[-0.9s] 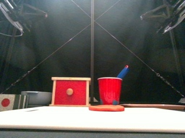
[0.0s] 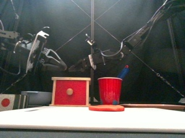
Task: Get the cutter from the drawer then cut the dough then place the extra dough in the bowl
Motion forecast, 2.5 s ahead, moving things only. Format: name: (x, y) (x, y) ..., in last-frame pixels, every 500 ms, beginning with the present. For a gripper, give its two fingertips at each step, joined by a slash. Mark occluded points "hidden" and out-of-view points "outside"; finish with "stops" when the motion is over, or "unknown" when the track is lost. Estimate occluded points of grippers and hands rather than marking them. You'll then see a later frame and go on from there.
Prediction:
left gripper: (67, 67)/(66, 70) (73, 78)/(65, 88) (75, 88)/(67, 97) (75, 90)/(70, 97) (74, 91)/(69, 97) (73, 91)/(66, 98)
right gripper: (69, 70)/(69, 71) (70, 76)/(71, 77) (69, 77)/(70, 78) (68, 77)/(70, 78) (67, 76)/(68, 77) (66, 76)/(67, 77)

